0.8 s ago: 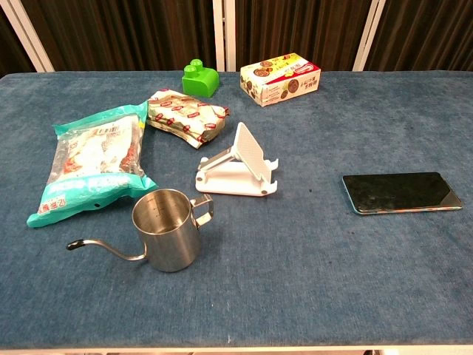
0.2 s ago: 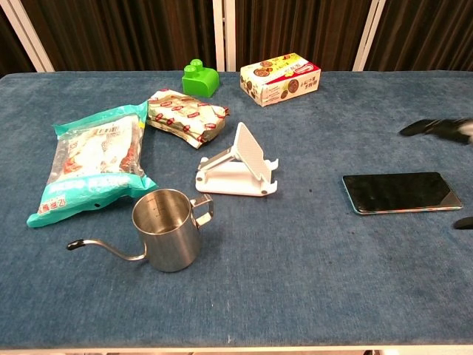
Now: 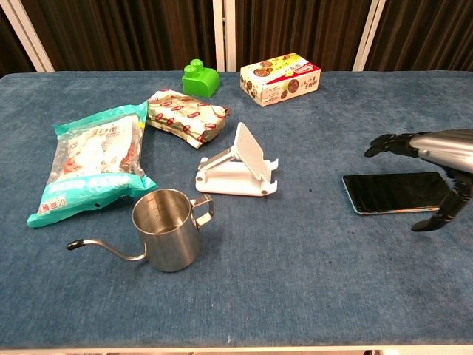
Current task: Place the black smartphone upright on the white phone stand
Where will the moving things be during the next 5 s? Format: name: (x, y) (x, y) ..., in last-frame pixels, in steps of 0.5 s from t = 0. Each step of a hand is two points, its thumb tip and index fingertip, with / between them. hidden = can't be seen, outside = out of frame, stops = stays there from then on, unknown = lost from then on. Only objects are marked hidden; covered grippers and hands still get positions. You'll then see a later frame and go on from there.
black smartphone: (401, 193) (401, 193) (401, 192) (392, 177) (370, 155) (302, 122) (252, 104) (243, 110) (242, 119) (242, 125) (243, 131)
five-fingered robot hand: (412, 229)/(365, 155) (389, 219)/(356, 169) (384, 215)/(357, 172) (373, 196)/(355, 153) (353, 171)/(337, 122) (285, 129)/(279, 80) (235, 106)/(235, 58) (226, 112)/(225, 65) (226, 122)/(225, 74) (227, 126)/(229, 74) (251, 118)/(252, 56)

